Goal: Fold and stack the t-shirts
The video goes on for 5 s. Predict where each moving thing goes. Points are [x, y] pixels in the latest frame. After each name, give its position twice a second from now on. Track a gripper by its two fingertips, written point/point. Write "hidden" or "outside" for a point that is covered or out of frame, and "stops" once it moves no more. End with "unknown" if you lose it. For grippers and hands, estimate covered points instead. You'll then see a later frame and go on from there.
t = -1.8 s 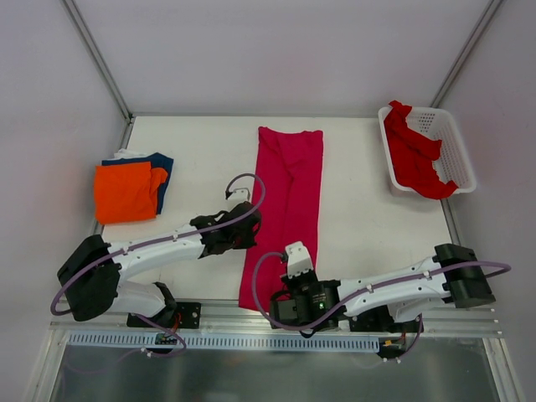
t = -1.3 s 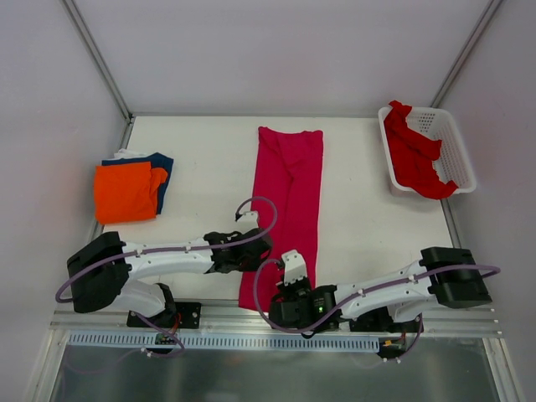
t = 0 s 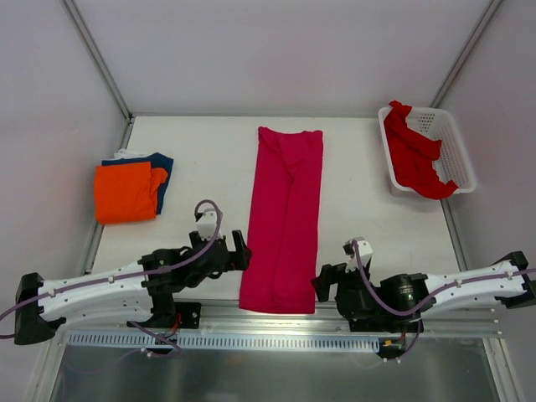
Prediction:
magenta t-shirt: [284, 223] [284, 223] [284, 223] [284, 223] [284, 223] [284, 222] [285, 220] [285, 213] [286, 203] [286, 195] [286, 188]
robot's left gripper: [222, 250]/[251, 251] [234, 277]/[254, 279] [241, 288]/[260, 286] [245, 295]/[260, 294] [249, 299]/[257, 298] [251, 300]/[251, 300] [253, 295]/[254, 295] [264, 283]/[264, 283] [256, 251]/[257, 251] [265, 228]/[266, 228] [262, 202]/[263, 202]
robot's right gripper: [313, 279]/[340, 271] [305, 289]/[327, 286] [290, 292]/[312, 292] [289, 300]/[312, 299] [293, 305]/[314, 305] [308, 305]/[308, 305] [311, 299]/[311, 299] [311, 282]/[311, 282] [308, 259]/[308, 259] [309, 231]/[309, 231] [308, 205]/[308, 205]

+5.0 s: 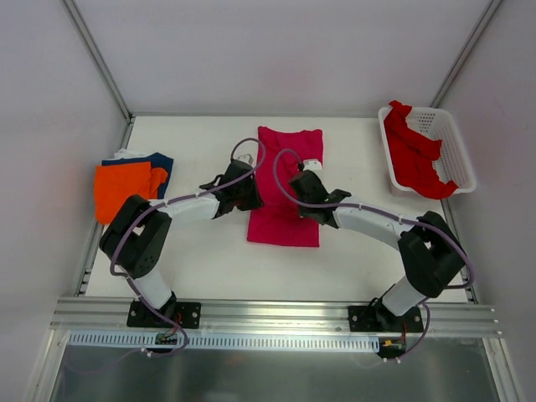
magenta t-shirt: [286, 188] [287, 183] [286, 179] stops
robot's left gripper: [262, 203]/[263, 203] [270, 186]/[271, 186] [264, 180]/[265, 179] [253, 163]/[277, 158] [265, 164]/[265, 164] [273, 176]/[273, 176] [274, 177]/[274, 177] [272, 177]/[272, 177] [254, 152]/[275, 149] [262, 196]/[263, 196] [275, 215]/[275, 215]
robot's right gripper: [307, 206]/[307, 206] [313, 192]/[313, 192] [310, 185]/[310, 185] [303, 164]/[328, 162] [310, 163]/[310, 163] [285, 175]/[285, 175] [306, 180]/[306, 180] [321, 182]/[321, 182] [335, 171]/[344, 172] [328, 204]/[328, 204] [291, 214]/[291, 214]

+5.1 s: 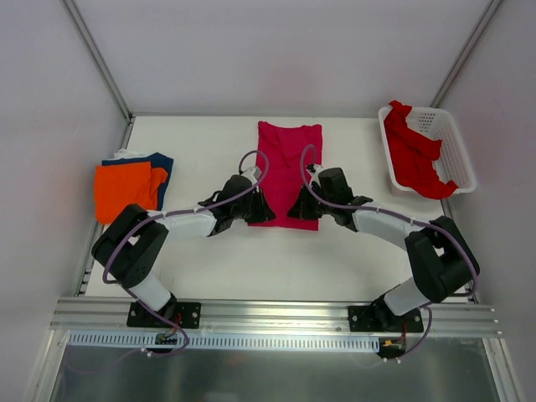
robot's left gripper: [275, 215]/[275, 215] [273, 226]/[273, 226] [273, 226]/[273, 226] [256, 220]/[258, 220] [224, 229]/[251, 225] [240, 224]/[261, 220] [253, 221]/[271, 218] [253, 221]/[271, 218] [258, 219]/[275, 216] [261, 219]/[274, 216] [265, 219]/[274, 217]
robot's right gripper: [288, 214]/[288, 214] [285, 226]/[285, 226] [295, 232]/[295, 232] [311, 226]/[316, 227] [307, 237]/[332, 239] [300, 230]/[320, 236] [299, 228]/[318, 235] [300, 225]/[320, 232] [288, 216]/[308, 221] [288, 218]/[309, 223] [297, 223]/[313, 226]

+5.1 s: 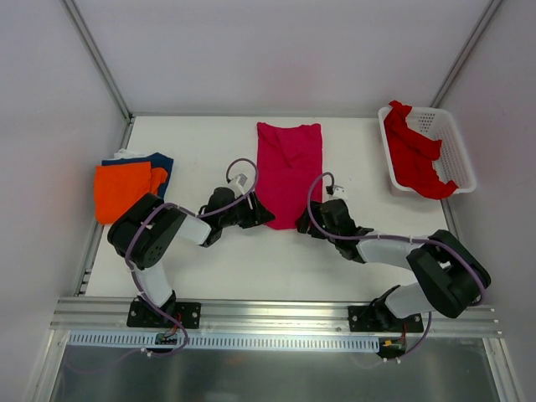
magenta t-shirt: [289, 177] [289, 177] [289, 177] [290, 178] [292, 190] [295, 198] [296, 193] [296, 180] [298, 170] stops
robot's left gripper: [265, 219]/[274, 217] [263, 221]/[272, 220] [262, 222]/[271, 220] [264, 222]/[269, 221] [266, 225]/[266, 225] [262, 252]/[263, 252] [266, 230]/[267, 230] [263, 191]/[263, 191] [272, 162]/[273, 162] [276, 155]/[276, 155] [257, 147]/[280, 143]
robot's right gripper: [297, 222]/[313, 225] [304, 224]/[324, 228] [302, 213]/[322, 218] [309, 219]/[315, 220] [312, 225]/[312, 225] [316, 253]/[316, 253] [313, 232]/[313, 232] [319, 192]/[319, 192] [324, 167]/[324, 167] [325, 157]/[325, 157] [319, 143]/[343, 145]

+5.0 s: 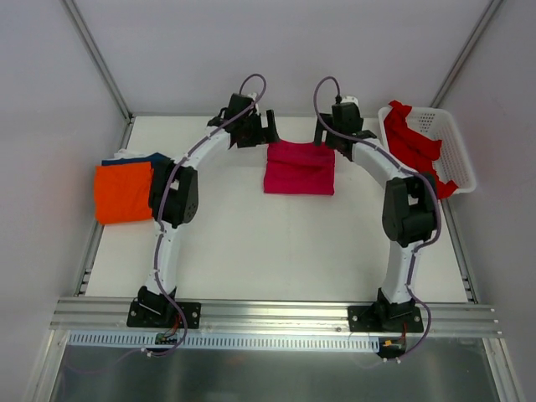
magenta t-shirt: [300, 168] [300, 168] [300, 168] [299, 169] [299, 169] [299, 170] [299, 170] [299, 170] [302, 170] [306, 169] [311, 168]
robot's left gripper: [257, 144]/[280, 141] [300, 154]/[300, 154] [298, 185]/[298, 185] [297, 188]/[297, 188] [295, 192]/[295, 192] [295, 168]/[301, 169] [292, 143]/[296, 143] [287, 158]/[289, 158] [288, 158]/[289, 158] [286, 162]/[287, 162] [285, 164]/[286, 164]
robot's right gripper: [320, 139]/[345, 142] [330, 143]/[330, 143] [314, 174]/[314, 174] [305, 168]/[305, 168] [310, 133]/[310, 133] [319, 136]/[321, 136] [307, 133]/[309, 133] [295, 149]/[296, 149] [295, 156]/[296, 156] [315, 164]/[315, 164] [328, 164]/[328, 164]

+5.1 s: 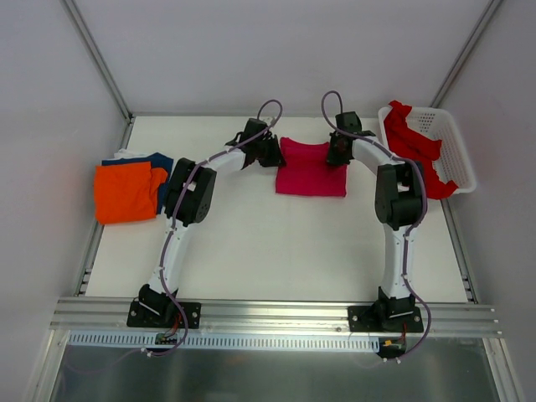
magenta t-shirt: [312, 168] [319, 171] [326, 173] [331, 174] [319, 187] [307, 199] [296, 214] [291, 224] stops
robot's left gripper: [285, 164]/[285, 164] [279, 168]/[279, 168] [286, 143]/[289, 143] [290, 184]/[290, 184] [276, 182]/[276, 182] [272, 185]/[272, 185] [270, 196]/[270, 196] [274, 200]/[274, 200] [274, 199]/[275, 199] [274, 199]/[274, 199] [271, 204]/[271, 204]
robot's right gripper: [331, 164]/[331, 164] [346, 169]/[347, 169] [336, 164]/[338, 165] [315, 174]/[315, 174] [305, 184]/[305, 184] [293, 211]/[293, 211] [272, 234]/[272, 234] [279, 222]/[298, 218] [314, 205]/[319, 205] [317, 200]/[319, 200] [325, 199]/[327, 199]

